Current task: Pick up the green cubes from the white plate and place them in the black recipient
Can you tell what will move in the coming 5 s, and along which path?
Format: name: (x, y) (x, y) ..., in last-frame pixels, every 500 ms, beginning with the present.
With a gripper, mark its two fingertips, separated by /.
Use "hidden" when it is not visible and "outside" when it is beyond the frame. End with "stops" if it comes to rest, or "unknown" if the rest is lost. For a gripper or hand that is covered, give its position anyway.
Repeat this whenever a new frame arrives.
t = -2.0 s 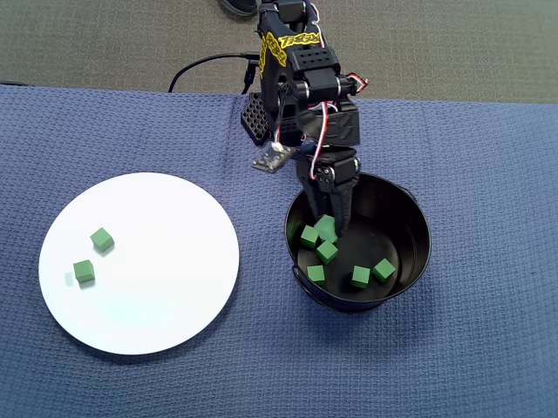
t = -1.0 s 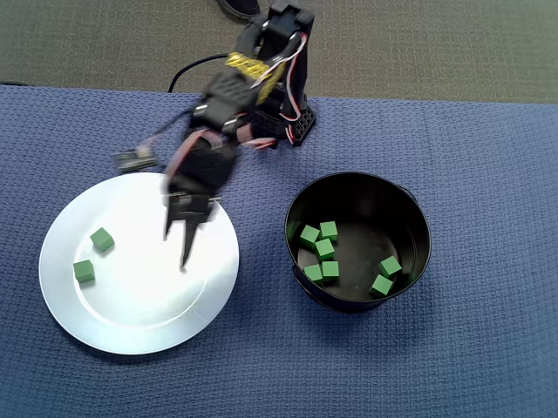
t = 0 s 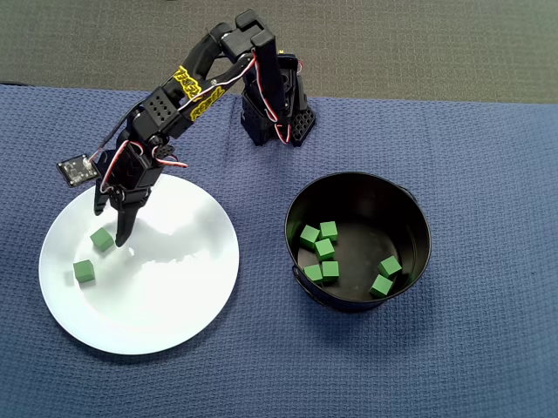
green cube: (102, 239) (102, 239) (99, 238) (92, 228) (113, 215) (178, 211) (305, 222) (363, 258) (374, 268) stops
gripper: (96, 220)/(109, 240) (95, 224)/(108, 243) (93, 229)/(101, 241) (86, 231)/(87, 233) (93, 222)/(94, 225) (159, 206)/(160, 208) (304, 226)/(305, 227) (341, 230)/(354, 239) (244, 232)/(257, 244) (102, 233)/(111, 251) (87, 245)/(96, 262)

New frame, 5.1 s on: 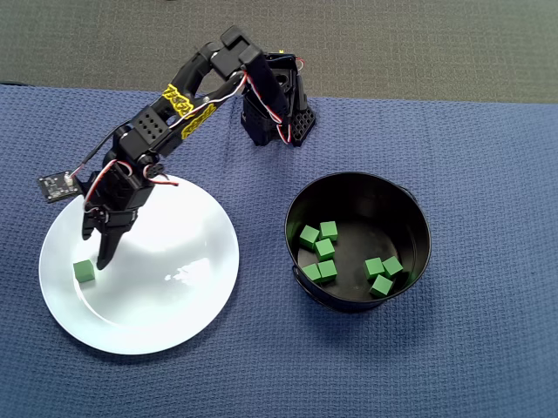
green cube: (84, 271) (84, 271) (84, 272) (84, 273) (82, 269) (80, 262) (105, 251) (169, 234) (272, 224) (351, 240) (352, 267)
gripper: (84, 246)/(93, 263) (76, 248)/(84, 264) (87, 266)/(95, 280) (86, 272)/(93, 285) (73, 264)/(80, 278) (69, 261)/(70, 264) (69, 256)/(70, 259) (128, 223)/(129, 225) (265, 224)/(265, 225) (351, 226)/(355, 230) (315, 214)/(318, 217)

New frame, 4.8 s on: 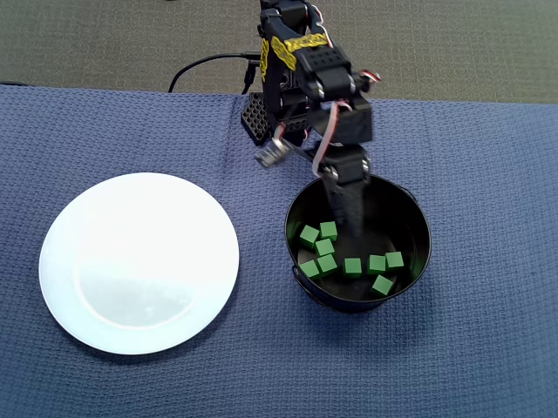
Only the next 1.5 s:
gripper: (346, 227)/(355, 236) (269, 192)/(269, 193) (255, 179)/(255, 179) (255, 181)/(255, 181)

